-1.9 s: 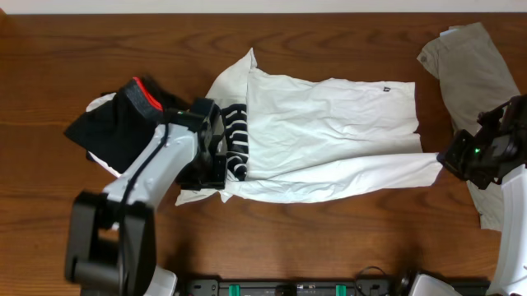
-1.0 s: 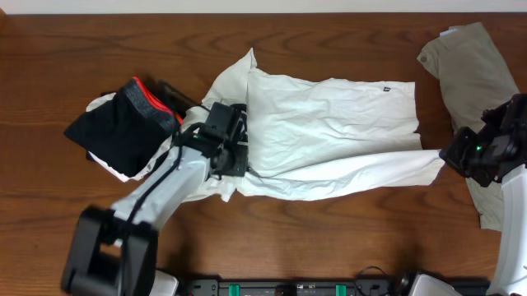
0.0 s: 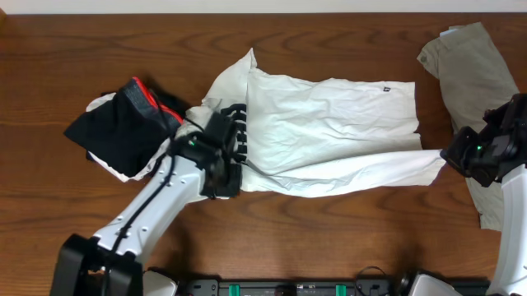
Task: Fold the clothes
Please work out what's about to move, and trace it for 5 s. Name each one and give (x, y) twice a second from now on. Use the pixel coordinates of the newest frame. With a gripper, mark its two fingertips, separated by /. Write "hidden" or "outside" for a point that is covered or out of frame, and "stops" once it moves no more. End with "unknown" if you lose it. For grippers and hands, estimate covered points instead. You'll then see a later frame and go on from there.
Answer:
white Puma T-shirt: (305, 134) (305, 134) (305, 134) (303, 130) (293, 136) (282, 160) (291, 155) (302, 144) (272, 189) (295, 188) (341, 106)
robot's left gripper: (222, 188)/(234, 189) (222, 186)/(236, 187) (222, 190)/(223, 190) (202, 166)/(203, 166) (167, 149)/(168, 149) (122, 148)/(124, 148) (76, 106)/(78, 107) (119, 38)/(121, 39) outside (81, 100)/(83, 101) outside
robot's right gripper: (446, 154)/(446, 154) (446, 154)/(446, 154) (448, 153)/(448, 153) (456, 153)/(456, 153) (476, 118)/(476, 118) outside outside outside outside outside outside

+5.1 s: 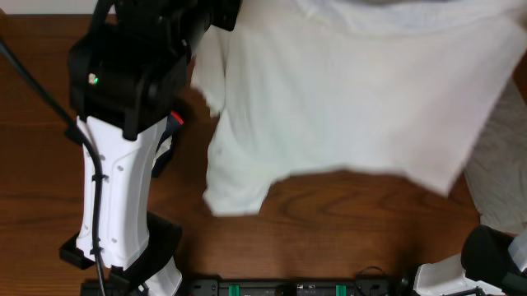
white Puma T-shirt: (350, 86) (321, 70) (276, 174) (350, 90) (326, 64) (291, 78) (274, 96) (275, 97) (275, 98) (275, 98) (289, 104)
robot's left gripper: outside (103, 46)/(105, 46) (44, 79)/(46, 80) outside outside (173, 42)/(186, 46) (112, 55)/(157, 64) (42, 106)/(104, 110) (60, 102)/(119, 106) (80, 87)/(136, 92) (80, 87)/(136, 92)
robot's right gripper: outside outside outside outside outside (492, 76)/(504, 83) (467, 65)/(491, 73) (384, 110)/(407, 113) (353, 157)/(373, 159) (366, 168)/(366, 168) (438, 184)/(438, 184)

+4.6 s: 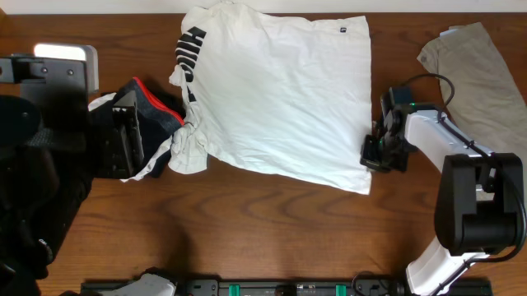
white Puma T-shirt: (275, 99) (292, 106) (309, 113) (319, 118) stops
robot's left gripper: (80, 87)/(136, 93) (80, 87)/(137, 92) (108, 94)/(176, 101) (176, 143)/(221, 143) (189, 176)/(210, 173) (208, 192)/(227, 190) (207, 183)/(221, 182) (216, 188)/(217, 188) (222, 189)/(223, 189) (220, 204)/(238, 202) (184, 190)/(210, 185)
robot's right gripper: (373, 172)/(373, 172) (444, 183)/(447, 184) (443, 132)/(465, 148) (435, 120)/(460, 135) stops

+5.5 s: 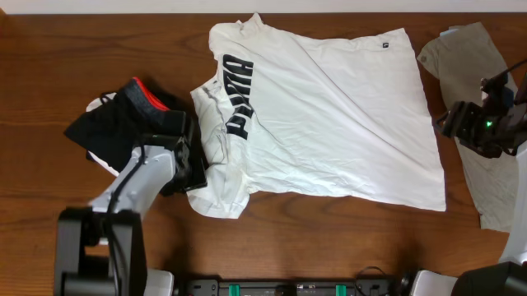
white Puma T-shirt: (318, 120) (316, 121) (313, 123) (313, 123) (329, 140) stops
robot's left gripper: (179, 187)/(199, 183) (187, 202)/(188, 202) (178, 217)/(179, 217) (180, 217)/(181, 216) (181, 220)/(182, 220) (172, 216)/(189, 210) (194, 144)/(211, 142) (208, 136)/(219, 136) (188, 155)/(190, 155) (175, 149)/(191, 148) (199, 171)/(208, 170)
robot's right gripper: (434, 123)/(458, 135) (432, 146)/(457, 161) (423, 180)/(443, 195) (429, 191)/(441, 203) (468, 199)/(468, 199) (457, 182)/(473, 200) (407, 141)/(419, 151) (349, 138)/(367, 141) (340, 143)/(359, 144) (341, 152)/(355, 154) (341, 153)/(355, 154)

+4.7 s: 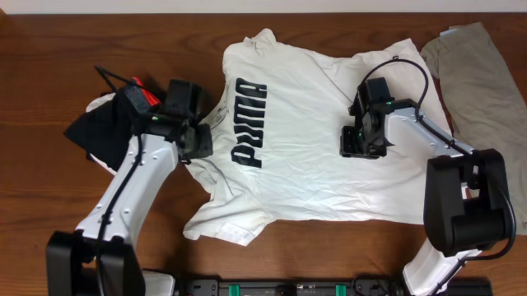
robot's left gripper: (189, 146)/(202, 145) (201, 177)/(209, 176) (187, 193)/(187, 192) (173, 191)/(182, 190) (187, 127)/(201, 127) (209, 109)/(222, 112) (218, 117)/(219, 117) (192, 120)/(193, 120) (175, 118)/(176, 117) (147, 88)/(172, 82) (202, 93)/(224, 94)
robot's right gripper: (341, 152)/(355, 154) (341, 153)/(355, 154) (341, 152)/(355, 154) (339, 153)/(359, 155) (340, 148)/(362, 151) (335, 127)/(356, 130) (344, 121)/(365, 124) (351, 135)/(369, 138) (360, 136)/(381, 141) (393, 130)/(423, 142) (426, 98)/(429, 99)

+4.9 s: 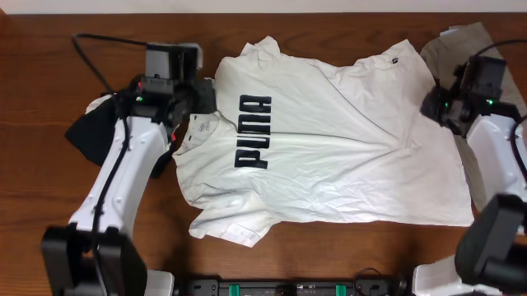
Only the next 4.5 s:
white Puma T-shirt: (323, 145) (328, 144) (334, 143) (339, 141) (341, 142) (342, 142) (341, 142) (338, 143) (328, 141) (317, 140)
khaki trousers: (484, 123) (486, 124) (487, 124) (489, 124) (496, 125) stops
robot's left gripper: (194, 90)/(217, 91) (207, 110)/(228, 111) (208, 113)/(227, 114) (208, 113)/(227, 113) (212, 114)/(231, 116) (219, 114)/(240, 119) (236, 109)/(252, 114) (210, 112)/(211, 112) (185, 113)/(197, 112) (183, 97)/(199, 95)
robot's right gripper: (427, 103)/(433, 106) (418, 99)/(419, 99) (455, 110)/(458, 112) (456, 98)/(468, 107) (480, 132)/(485, 138) (487, 110)/(499, 126) (431, 110)/(445, 123) (419, 115)/(433, 127) (429, 139)/(447, 152) (438, 182)/(443, 186)

